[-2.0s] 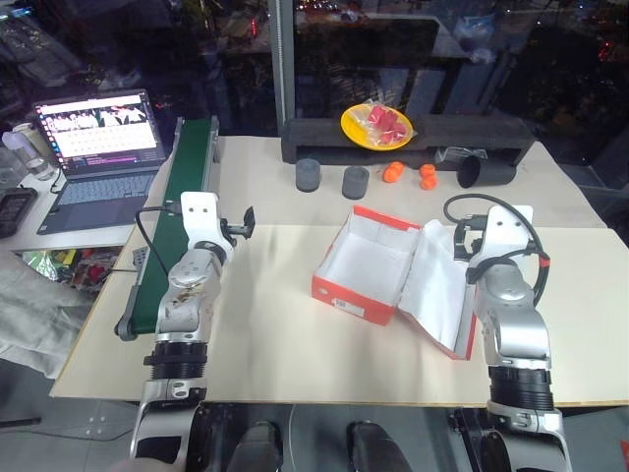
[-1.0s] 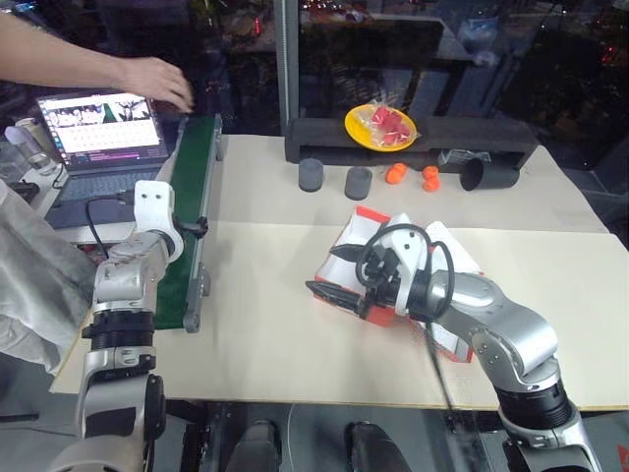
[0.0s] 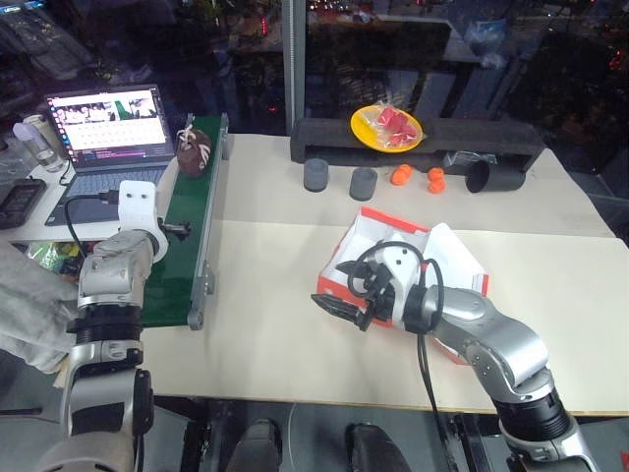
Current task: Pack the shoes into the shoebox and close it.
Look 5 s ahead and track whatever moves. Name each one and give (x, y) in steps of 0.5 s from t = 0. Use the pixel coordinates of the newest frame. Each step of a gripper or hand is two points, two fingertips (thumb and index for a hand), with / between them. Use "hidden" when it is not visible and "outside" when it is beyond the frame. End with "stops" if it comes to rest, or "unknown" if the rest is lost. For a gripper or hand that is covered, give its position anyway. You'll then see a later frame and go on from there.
brown shoe with pink logo: (194, 152) (185, 179) (181, 206) (212, 202) (288, 170) (314, 167) (320, 170) (338, 181) (404, 223) (392, 264) (388, 285)
left gripper: (132, 218)/(188, 222) (136, 221)/(192, 225) (147, 225)/(200, 230) (193, 213)/(228, 221) (267, 193)/(299, 204) (292, 195)/(324, 206) (296, 198)/(329, 209) (295, 198)/(335, 220) (293, 221)/(323, 242) (254, 202)/(294, 214) (205, 177)/(255, 179)
right gripper: (311, 296)/(335, 266) (312, 294)/(337, 265) (313, 293)/(338, 265) (319, 266)/(344, 242) (339, 180)/(352, 172) (338, 163)/(347, 156) (341, 168)/(346, 159) (356, 177)/(360, 167) (421, 212)/(425, 202) (398, 211)/(414, 193) (381, 181)/(410, 156)

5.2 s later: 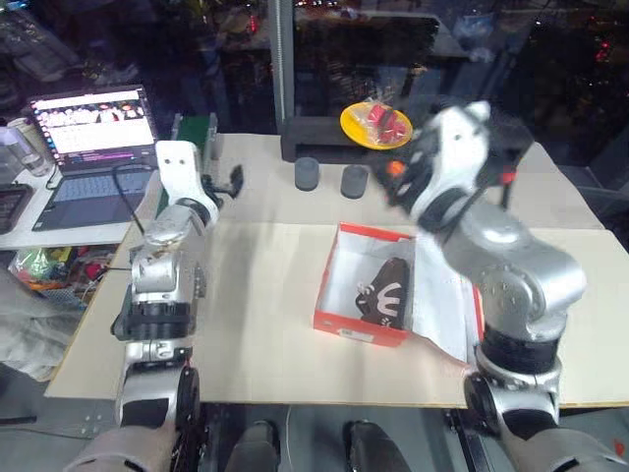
brown shoe with pink logo: hidden (105, 155) (200, 122) (196, 139) (189, 165) (182, 194) (188, 199) (202, 171) (291, 164) (309, 173) (301, 169)
left gripper: (185, 167)/(240, 165) (141, 200)/(197, 200) (151, 207)/(206, 210) (146, 203)/(202, 205) (144, 203)/(199, 207) (144, 204)/(197, 209) (163, 205)/(202, 210) (177, 178)/(207, 178) (273, 171)/(289, 176) (294, 177)/(305, 184) (286, 175)/(296, 181)
right gripper: (374, 169)/(409, 141) (306, 281)/(325, 253) (309, 297)/(333, 264) (310, 294)/(335, 264) (313, 286)/(339, 257) (316, 276)/(343, 250) (319, 260)/(348, 238) (321, 233)/(354, 216) (310, 164)/(332, 165) (314, 151)/(331, 154) (327, 152)/(342, 156)
human hand: outside (83, 164)/(94, 177) (150, 141)/(160, 154) outside outside outside outside outside outside outside outside

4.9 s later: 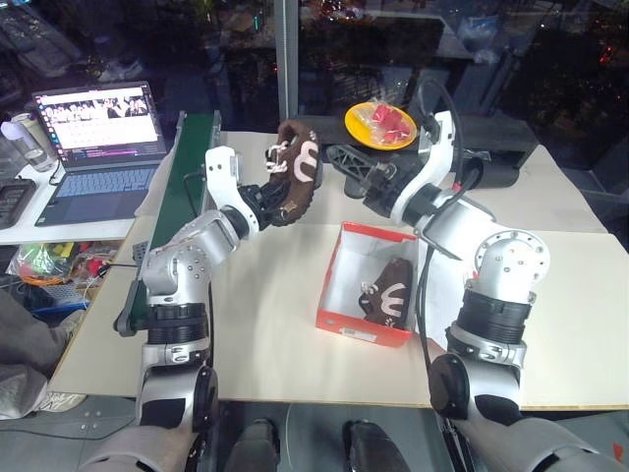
brown shoe with pink logo: (388, 295) (386, 294) (386, 294) (386, 294) (388, 295) (390, 297) (394, 298) (391, 294) (391, 286) (391, 278) (397, 275)
brown shoe with pink logo: (294, 172) (331, 155) (328, 161) (355, 228) (358, 265) (359, 277) (357, 279) (354, 278) (353, 276) (351, 273) (358, 275)
red shoebox with hinged lid: (398, 293) (396, 292) (396, 292) (396, 292) (396, 292) (399, 293) (404, 295) (401, 291) (399, 283) (398, 274) (400, 272)
left gripper: (280, 177)/(290, 183) (311, 166)/(322, 173) (309, 170)/(320, 178) (295, 210)/(312, 225) (295, 222)/(314, 237) (302, 226)/(319, 242) (319, 234)/(335, 253) (336, 242)/(348, 263) (336, 242)/(349, 263) (336, 242)/(350, 263) (336, 237)/(348, 258)
right gripper: (327, 150)/(341, 155) (328, 160)/(344, 157) (337, 158)/(346, 154) (366, 225)/(373, 216) (367, 260)/(376, 247) (376, 265)/(389, 250) (415, 269)/(433, 258) (449, 404)/(448, 376) (445, 357)/(465, 336) (441, 310)/(482, 297) (453, 301)/(485, 284)

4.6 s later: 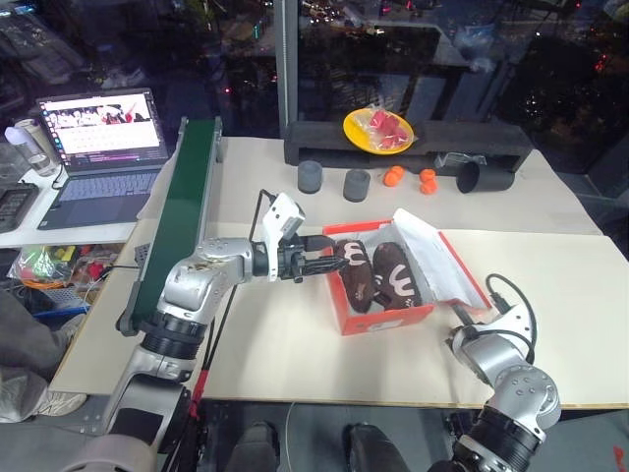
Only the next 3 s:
brown shoe with pink logo: (395, 277) (398, 275) (398, 270) (393, 263) hidden hidden hidden
red shoebox with hinged lid: (401, 273) (400, 272) (402, 258) (390, 250) (369, 270) stops
left gripper: (336, 242)/(349, 262) (336, 236)/(348, 257) (334, 233)/(348, 253) (332, 232)/(348, 253) (327, 231)/(342, 251) (311, 222)/(329, 238) (302, 216)/(321, 230)
right gripper: (453, 304)/(493, 293) (453, 300)/(483, 282) (462, 279)/(486, 253) (452, 253)/(463, 227) (407, 269)/(402, 249) (420, 240)/(415, 219) (428, 222)/(424, 201)

